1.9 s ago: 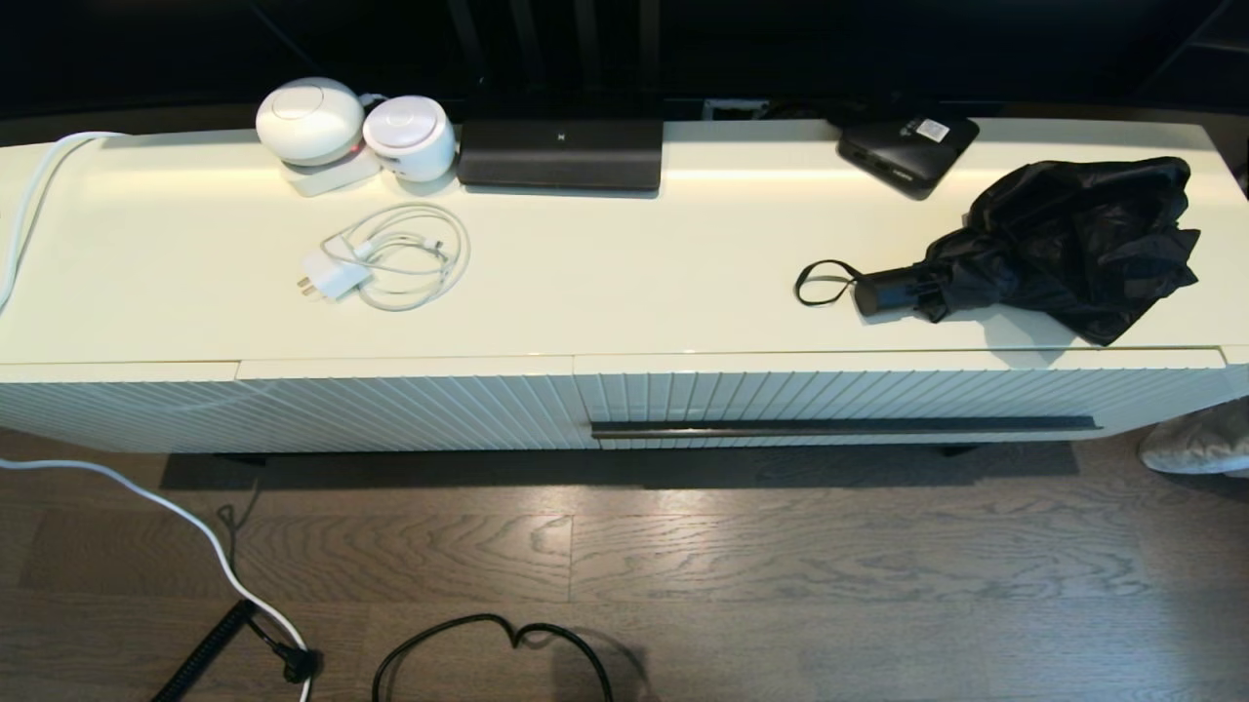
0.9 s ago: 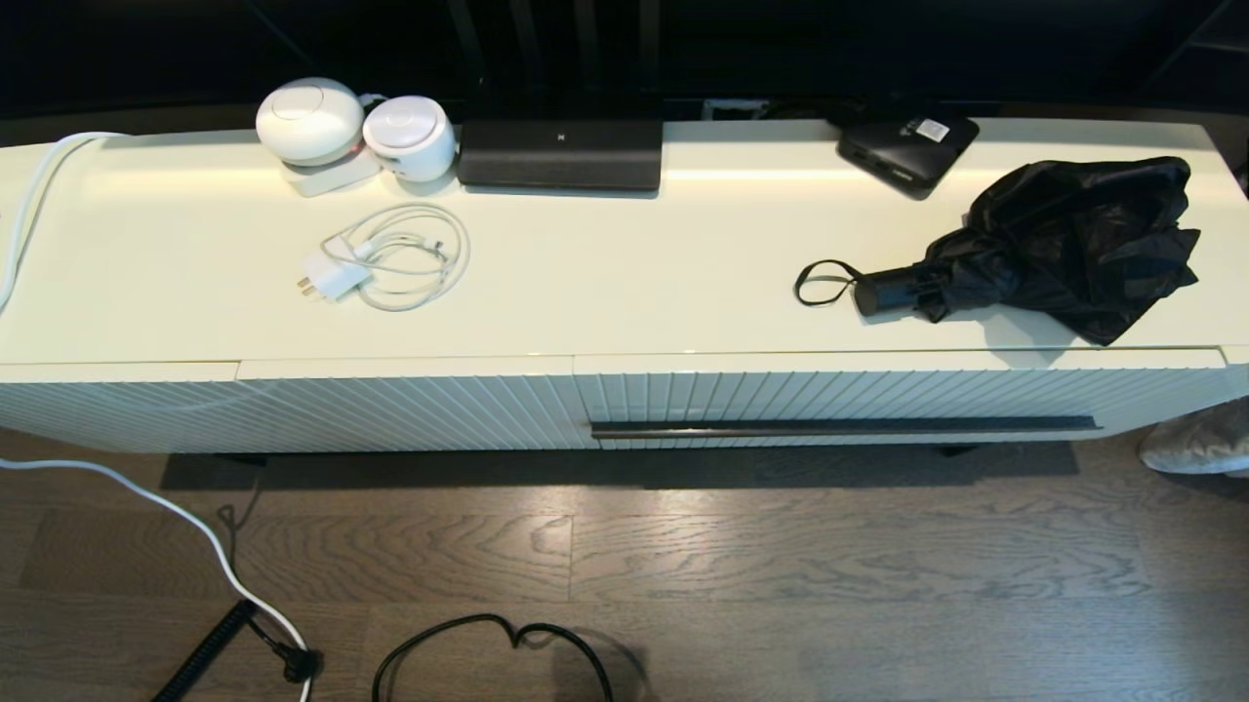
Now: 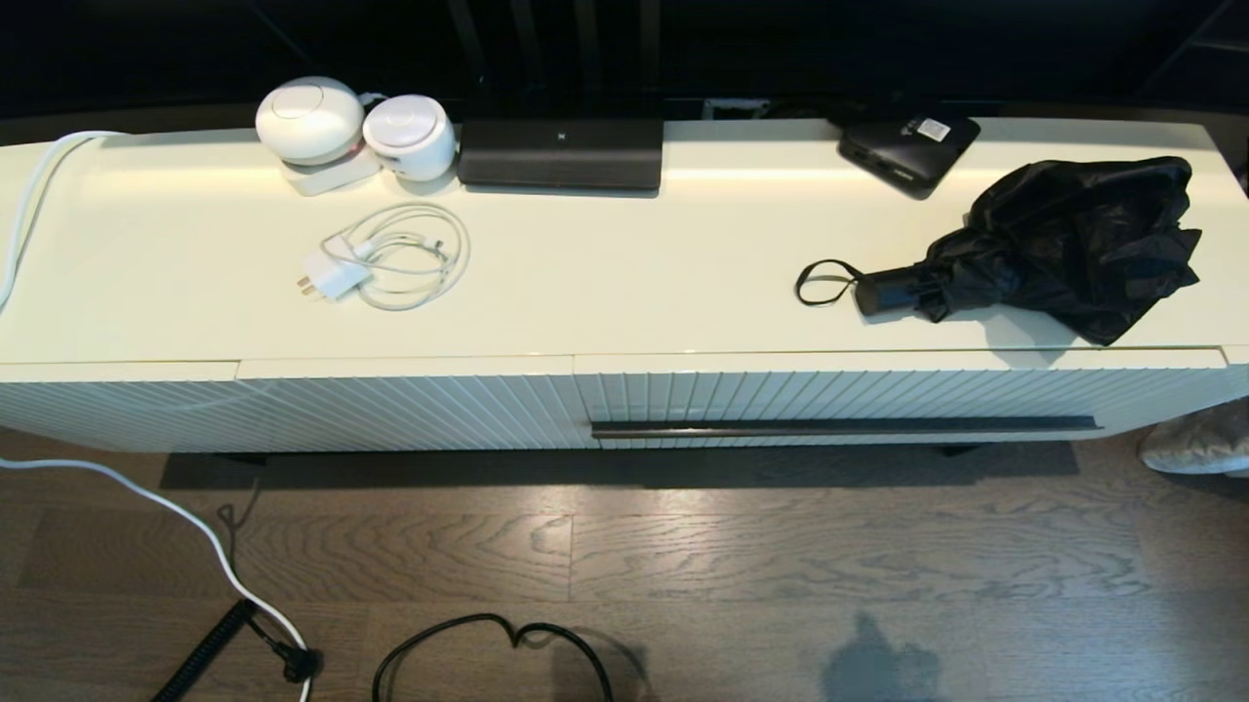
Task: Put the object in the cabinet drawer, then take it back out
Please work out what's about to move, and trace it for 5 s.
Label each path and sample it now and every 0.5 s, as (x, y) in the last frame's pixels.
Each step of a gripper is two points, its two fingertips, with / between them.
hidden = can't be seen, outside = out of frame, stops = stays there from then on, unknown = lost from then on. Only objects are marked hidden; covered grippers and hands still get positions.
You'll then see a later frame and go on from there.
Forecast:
robot's right gripper: outside (1171, 524)/(1172, 520) (1019, 445)/(1020, 442) (974, 509)/(972, 447) (989, 552)/(976, 458) (923, 515)/(929, 418) (887, 503)/(895, 408) (889, 509)/(899, 415) (901, 542)/(909, 444) (891, 525)/(904, 433) (878, 522)/(890, 434)

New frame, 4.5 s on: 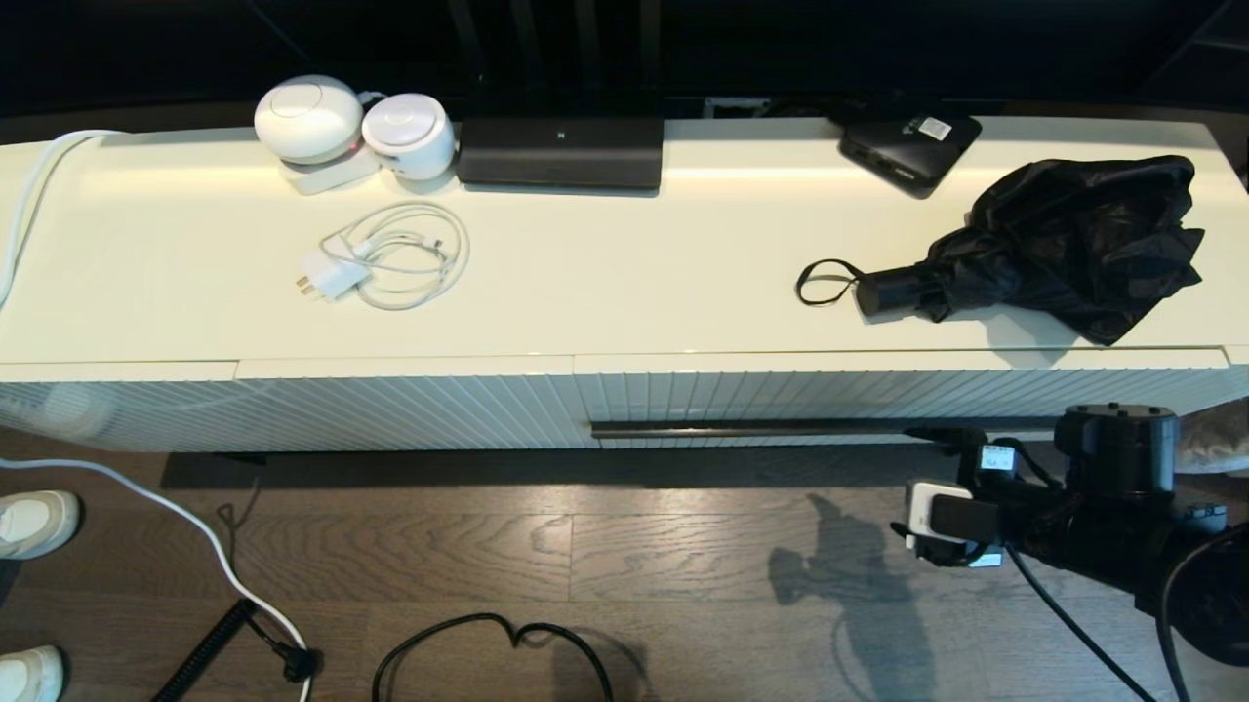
cream cabinet drawer with black handle: (863, 320) (863, 320) (863, 320) (863, 320) (863, 320) (863, 322) (866, 335) (872, 369) (878, 393) stops
robot's right gripper: (891, 525)/(904, 434) (876, 520)/(888, 433) (867, 508)/(880, 421) (861, 507)/(871, 421) (866, 508)/(872, 423) (872, 522)/(876, 436) (881, 557)/(880, 465) (891, 594)/(887, 498) (910, 619)/(904, 517) (940, 611)/(938, 500) (1012, 635)/(1011, 543)

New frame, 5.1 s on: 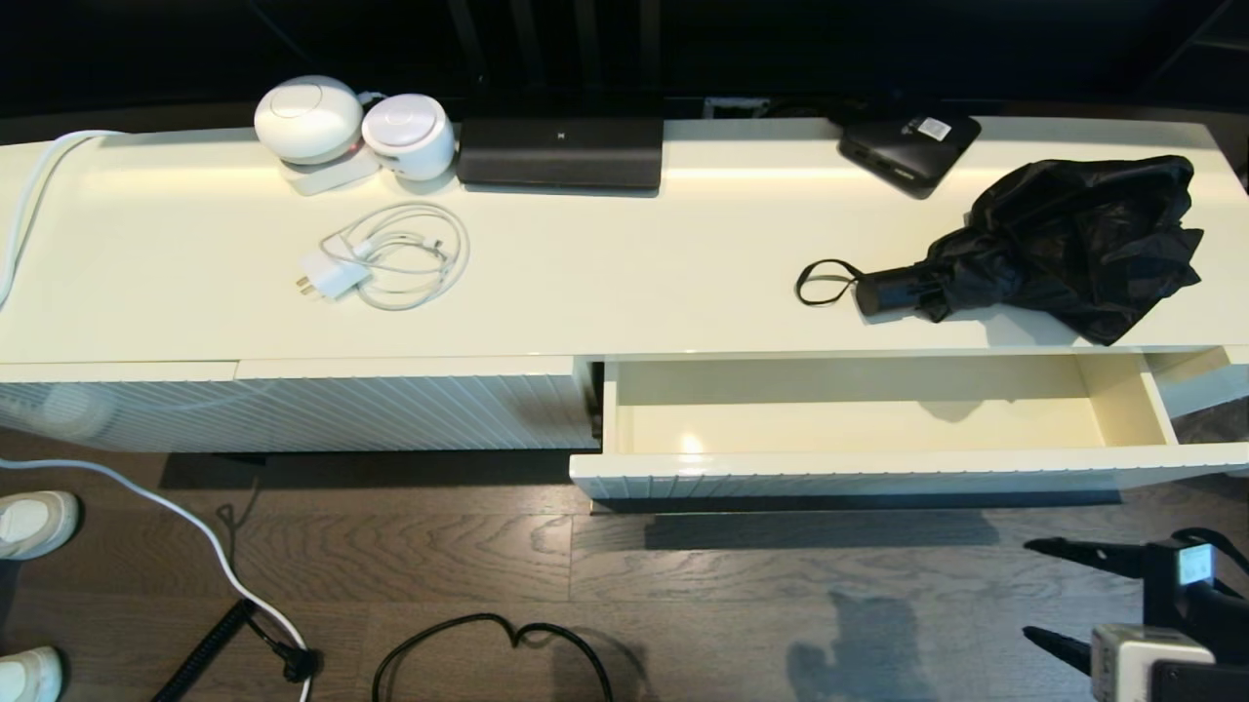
cream cabinet drawer with black handle: (876, 392) (876, 392) (876, 392) (876, 392) (876, 392) (876, 392) (879, 404) (884, 424) (892, 472) (899, 505) (900, 507)
robot's right gripper: (1024, 639)/(1023, 555) (1089, 514)/(1089, 510) (1016, 427)/(1016, 425) (942, 397)/(943, 395) (919, 396)/(920, 394) (916, 400)/(917, 397) (929, 440)/(929, 437) (944, 492)/(944, 489) (969, 562)/(969, 560) (993, 613)/(993, 610) (1004, 535)/(1004, 532)

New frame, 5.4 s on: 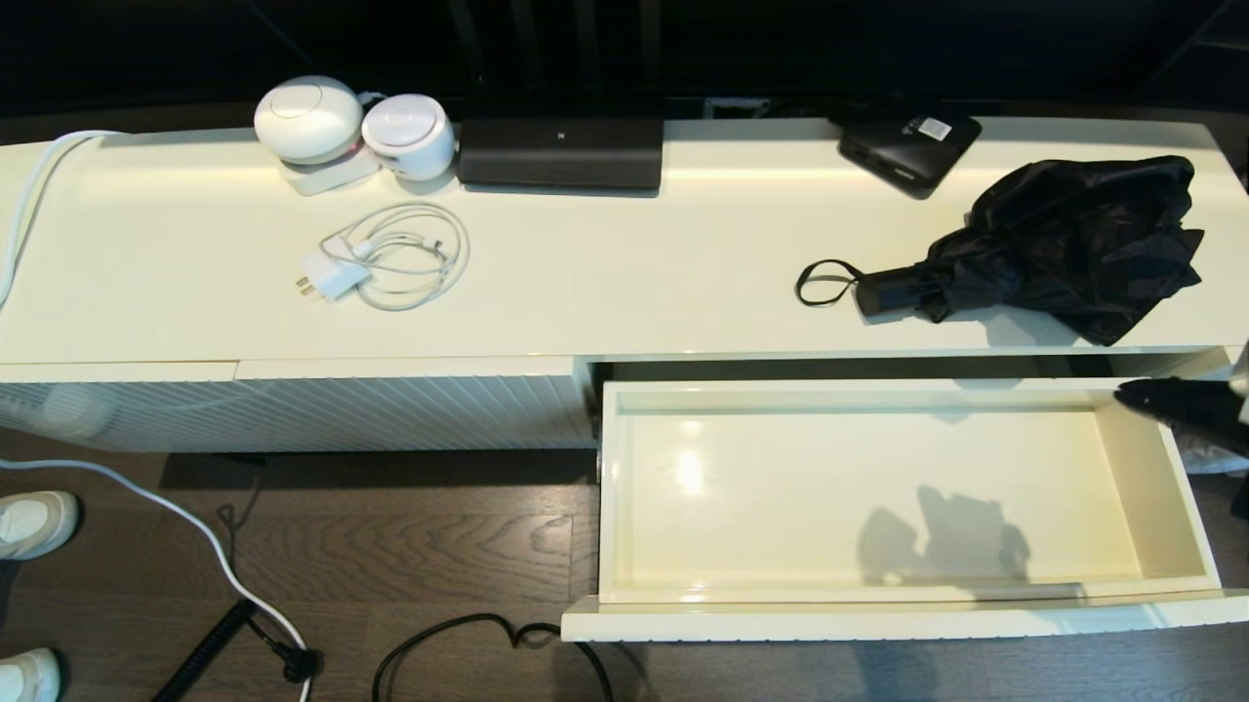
black folded umbrella: (1054, 252) (1054, 252) (1054, 252) (1054, 252) (1054, 252) (1046, 248) (1032, 238) (1019, 227) (1012, 221) (1020, 233) (1037, 280)
robot's right gripper: (1107, 409)/(1109, 406) outside (1217, 297)/(1220, 299) (1148, 260)/(1162, 275) (1071, 248)/(1138, 323) (1031, 248)/(1101, 337) (1021, 219)/(1083, 313) (993, 210)/(1053, 302) (990, 215)/(1044, 293) (1003, 239)/(1034, 282) (1029, 283)/(1067, 328)

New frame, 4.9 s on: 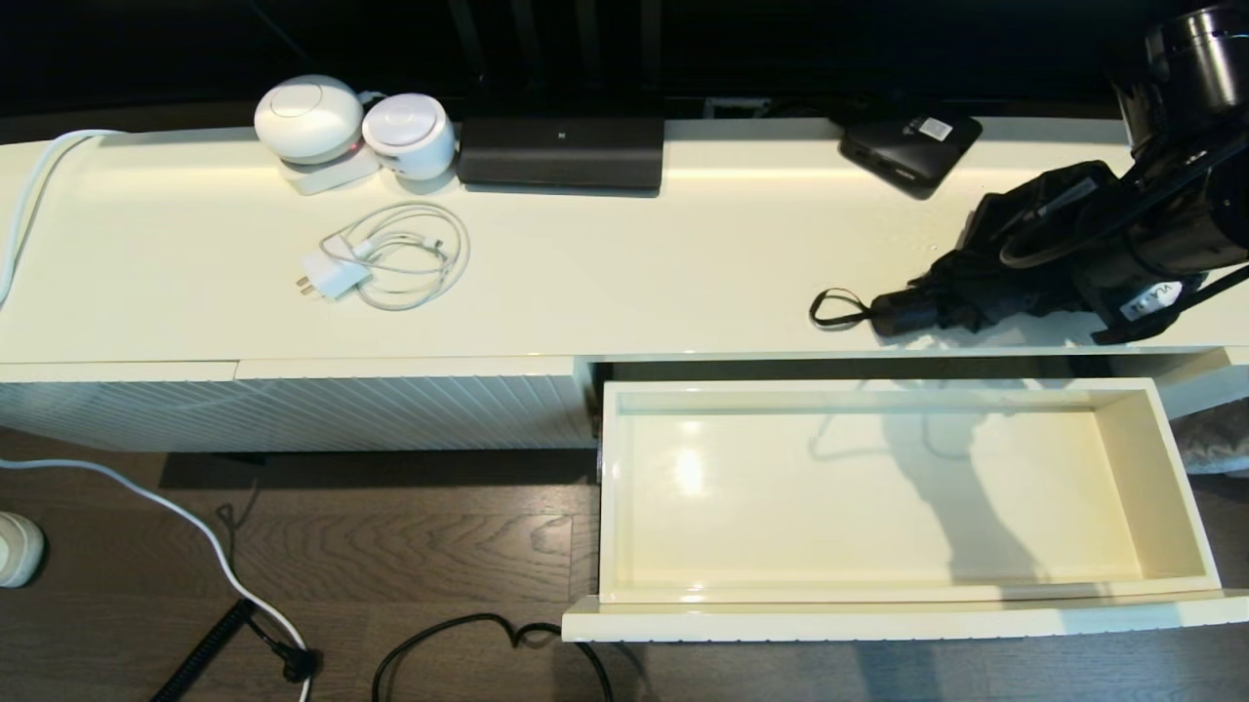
black folded umbrella: (1030, 255) (1053, 345) (1040, 404) (1022, 427) (1013, 435) (1001, 469) (991, 493) stops
robot's right gripper: (1019, 266)/(1054, 310) (1047, 342)/(1091, 388) (1046, 405)/(1089, 455) (1026, 427)/(1066, 474) (1013, 433)/(1053, 480) (1018, 397)/(1088, 481) (1100, 362)/(1189, 425) (1238, 528)/(1241, 529) outside outside outside

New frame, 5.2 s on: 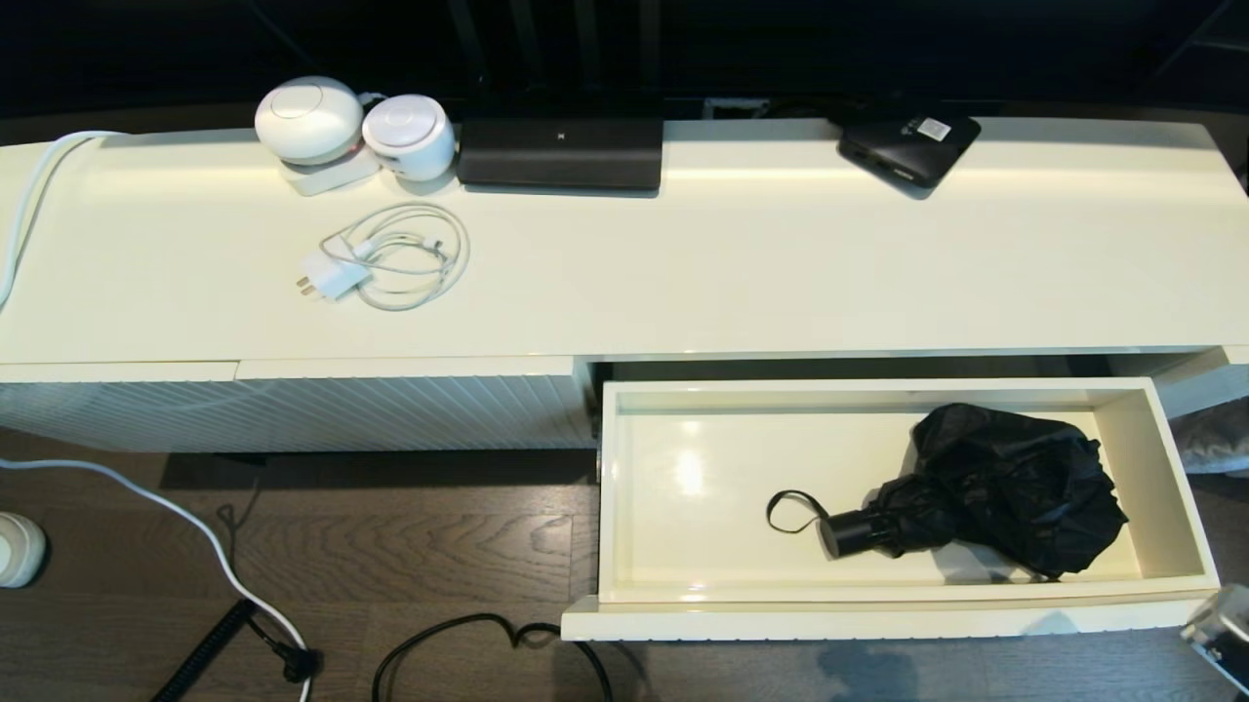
black folded umbrella: (991, 493) (991, 493) (988, 483) (981, 459) (972, 427) (964, 399) (961, 389) (949, 355) (942, 332) stops
cream cabinet drawer with black handle: (900, 507) (900, 507) (898, 497) (892, 472) (886, 438) (881, 408) (879, 397) (871, 365) (867, 346) stops
robot's right gripper: outside (1007, 666)/(1009, 664) (980, 642)/(981, 641) (962, 595)/(964, 593) (957, 557)/(958, 556) (958, 503)/(960, 502) (952, 484)/(954, 483) (932, 455)/(934, 454) (911, 461)/(913, 460) (890, 453)/(891, 452) (881, 426)/(882, 425)

